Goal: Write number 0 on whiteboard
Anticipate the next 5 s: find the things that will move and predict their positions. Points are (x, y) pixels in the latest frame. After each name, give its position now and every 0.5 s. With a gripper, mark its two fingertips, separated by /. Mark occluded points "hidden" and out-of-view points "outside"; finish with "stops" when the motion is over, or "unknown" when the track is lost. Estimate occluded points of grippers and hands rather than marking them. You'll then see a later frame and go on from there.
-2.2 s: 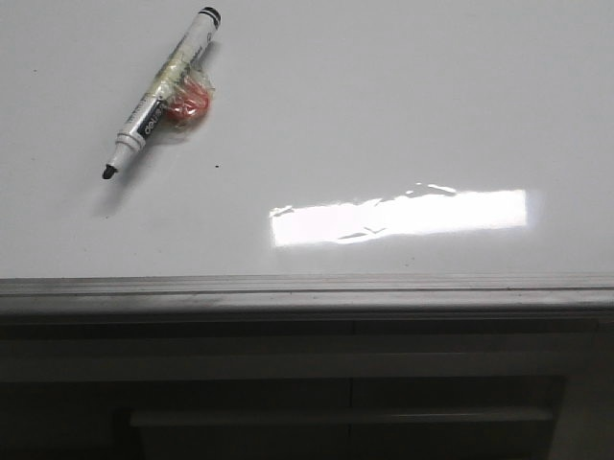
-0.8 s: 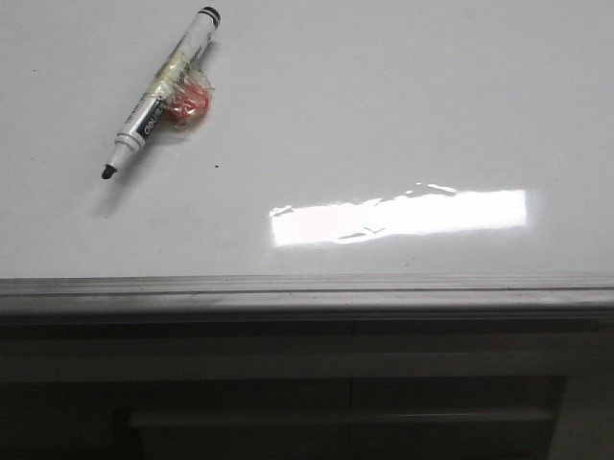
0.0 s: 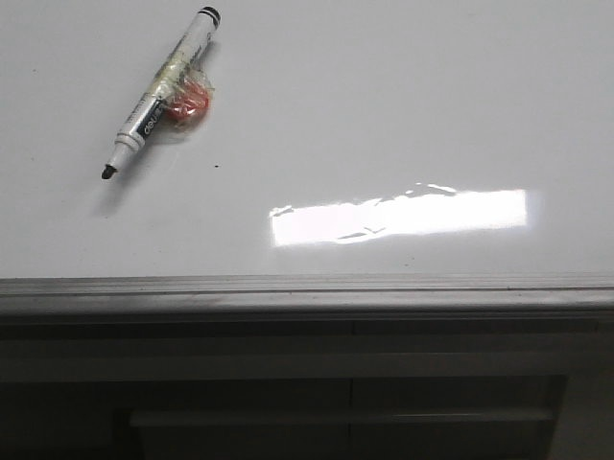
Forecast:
white marker with taped red magnet: (165, 92) (165, 92) (165, 92) (165, 92) (165, 92) (165, 92) (166, 92) (190, 89) (235, 64) (237, 19) (147, 1)
left gripper: outside outside outside outside outside outside (143, 120)/(139, 120) (196, 153)/(159, 122) (208, 135)/(187, 107) (196, 98)/(173, 64) (100, 67)/(77, 34)

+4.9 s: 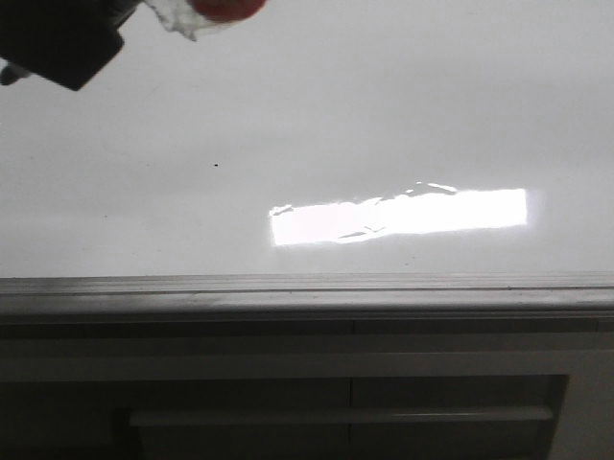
white marker with taped red magnet: (158, 0) (100, 3) (75, 5) (69, 4) (82, 3) (109, 19) (163, 21) (259, 0) (329, 3) (399, 6) (432, 32)
right gripper: outside outside outside (138, 61)/(111, 8) (135, 45)/(118, 0) (146, 42)/(134, 0) (153, 40)/(144, 0) outside outside (445, 10)/(446, 0) (434, 33)/(438, 13)

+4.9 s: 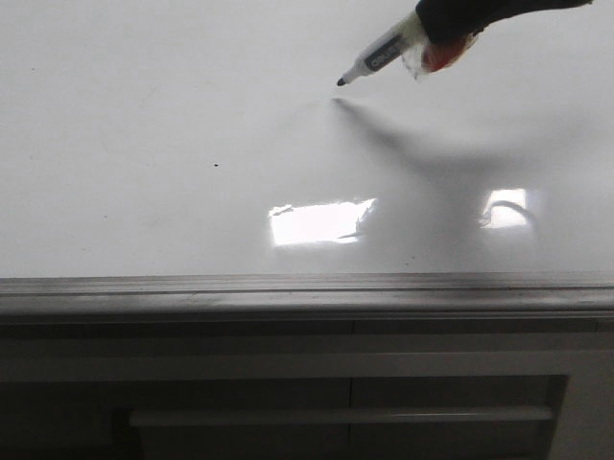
white marker with taped red magnet: (425, 31) (458, 38) (490, 45) (523, 52) (449, 86) (446, 117) (389, 96) (229, 44) (139, 49) (121, 41) (129, 38)
right gripper: (427, 32)/(432, 11) (460, 40)/(465, 20) (494, 49)/(498, 28) (528, 57)/(531, 36) (437, 103)/(452, 70) (433, 137)/(448, 100) (375, 124)/(392, 80) (218, 91)/(241, 29) (80, 124)/(127, 38) (57, 115)/(106, 32) (80, 115)/(119, 29)

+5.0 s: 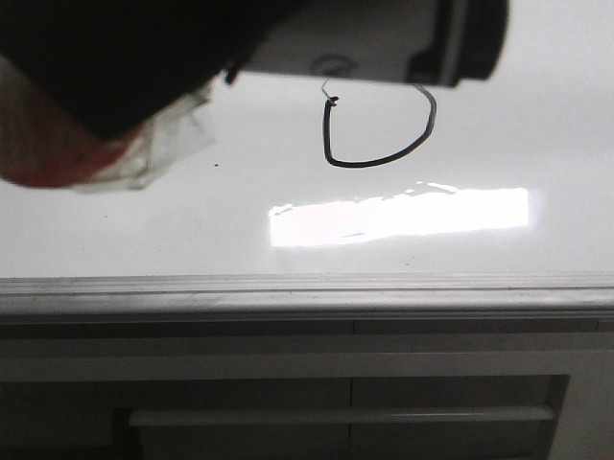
white marker with taped red magnet: (129, 38) hidden hidden (184, 24) (201, 16) (218, 46) (221, 51) stops
left gripper: outside (182, 10)/(163, 3) (165, 11)/(141, 18) (202, 69)/(177, 79) (227, 67)/(205, 77) (258, 36)/(197, 60) outside outside outside outside outside

